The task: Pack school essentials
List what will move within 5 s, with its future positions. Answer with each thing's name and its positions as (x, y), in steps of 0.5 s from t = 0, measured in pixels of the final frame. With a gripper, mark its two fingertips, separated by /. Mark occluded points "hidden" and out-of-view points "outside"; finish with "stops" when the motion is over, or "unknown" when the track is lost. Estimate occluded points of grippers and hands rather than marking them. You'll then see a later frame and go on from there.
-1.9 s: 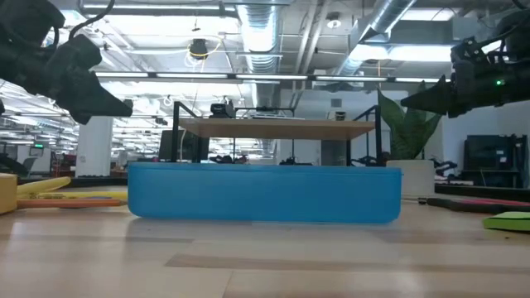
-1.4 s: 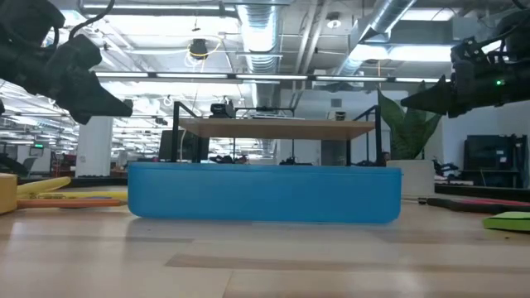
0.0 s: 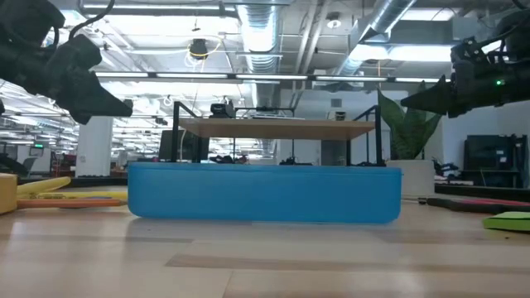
robot's left gripper: (130, 114)/(130, 114) (130, 114)/(130, 114) (134, 107)/(134, 107) (139, 96)/(139, 96) (143, 39)/(143, 39) (144, 55)/(144, 55) (122, 107)/(122, 107) (83, 125)/(83, 125) (56, 148)/(57, 147) (46, 163)/(56, 160) (48, 176)/(63, 175)

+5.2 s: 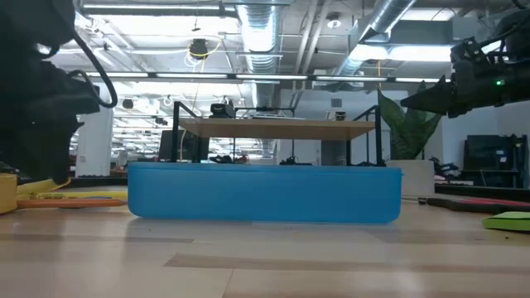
yellow pen: (35, 187) (35, 187) (30, 187) (31, 174) (105, 120) (204, 107) hidden hidden hidden hidden hidden
robot's left gripper: (45, 182)/(61, 182) (53, 189)/(71, 188) (50, 197)/(62, 196) (55, 191)/(58, 190) (149, 120)/(151, 118) (265, 88)/(266, 85) (295, 134)/(297, 132) (296, 116)/(300, 110) (266, 56)/(267, 49) (241, 47)/(240, 38) (239, 48)/(239, 40)

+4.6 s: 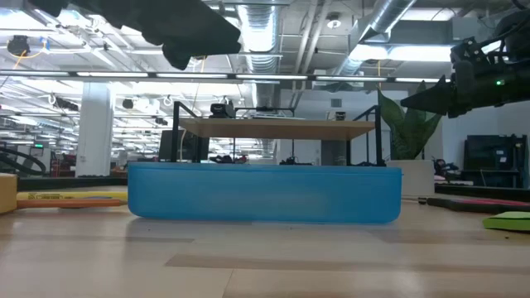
robot's left gripper: (239, 47)/(239, 39) (240, 48)/(239, 39) (244, 45)/(245, 36) (237, 67)/(239, 60) stops

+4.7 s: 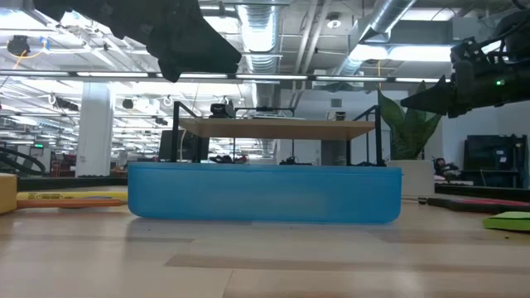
robot's left gripper: (237, 68)/(239, 61) (237, 68)/(239, 61) (237, 67)/(239, 61) (240, 61)/(242, 55) (245, 50)/(247, 42) (253, 28)/(254, 18) (252, 30)/(253, 21) (223, 2)/outside (218, 17)/(217, 7) (205, 40)/(203, 31) (205, 42)/(204, 32)
robot's right gripper: (403, 103)/(403, 104) (403, 103)/(403, 104) (403, 103)/(403, 104) (403, 103)/(403, 104) (403, 103)/(403, 104) (403, 103)/(403, 104) (403, 103)/(403, 104) (402, 93)/(402, 95) (401, 90)/(401, 95) (398, 87)/(395, 98) (415, 110)/(412, 119)

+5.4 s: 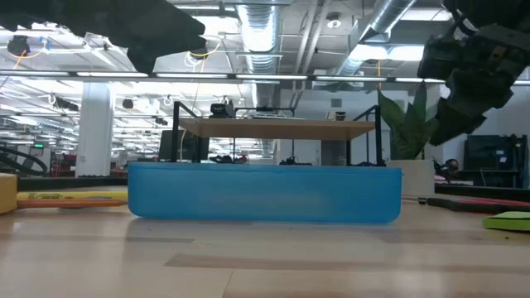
robot's right gripper: (437, 132)/(433, 141) (455, 165)/(450, 172) (457, 169)/(452, 177) (467, 169)/(460, 178) (467, 165)/(462, 176) (461, 137)/(454, 153) (469, 159)/(461, 169) (482, 201)/(476, 203) (485, 196)/(480, 198) (485, 187)/(481, 186) (491, 202)/(488, 200)

